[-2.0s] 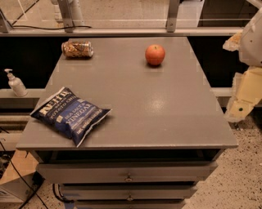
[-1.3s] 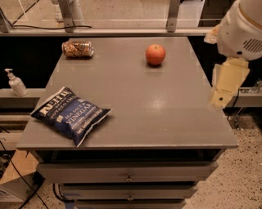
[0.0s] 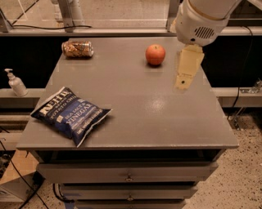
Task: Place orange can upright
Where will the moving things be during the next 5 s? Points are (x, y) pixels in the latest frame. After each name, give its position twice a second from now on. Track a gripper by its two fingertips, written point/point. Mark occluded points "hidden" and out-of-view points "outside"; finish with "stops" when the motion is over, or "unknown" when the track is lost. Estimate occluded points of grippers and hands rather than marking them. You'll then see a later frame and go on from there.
robot gripper: (181, 90)/(172, 30) (156, 76)/(151, 22) (143, 71)/(140, 21) (132, 68)/(131, 21) (117, 63)/(117, 21) (105, 61)/(107, 21) (98, 61)/(100, 23) (94, 62)/(96, 25) (90, 65)/(91, 29) (86, 69)/(85, 34) (83, 71)/(81, 38)

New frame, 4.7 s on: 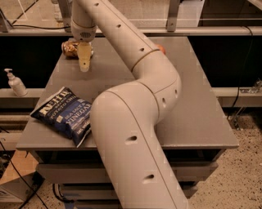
orange can: (77, 49) (77, 51) (75, 54) (73, 57) (72, 59) (76, 47) (82, 35) (91, 23) (96, 17) (99, 21) (102, 26)
robot gripper: (84, 70)/(83, 36) (82, 70)/(81, 40) (81, 69)/(81, 46) (79, 67)/(80, 51) (79, 67)/(80, 53) (82, 56)/(84, 43) (88, 45)/(89, 32) (97, 36)/(97, 22) (102, 32)/(102, 16) (104, 37)/(104, 20) (105, 43)/(106, 26)

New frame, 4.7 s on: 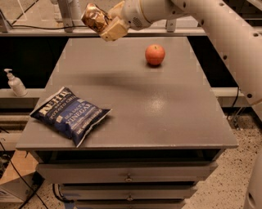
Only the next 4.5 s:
orange can: (100, 22) (103, 29) (106, 36) (108, 42) (110, 49) (111, 55) (112, 58) (113, 60) (113, 62) (115, 63)
robot gripper: (104, 38)/(104, 21) (106, 45)/(107, 29) (107, 53)/(110, 37) (108, 59)/(112, 44) (108, 65)/(113, 50) (108, 70)/(115, 55) (109, 73)/(116, 59) (109, 75)/(116, 60) stops

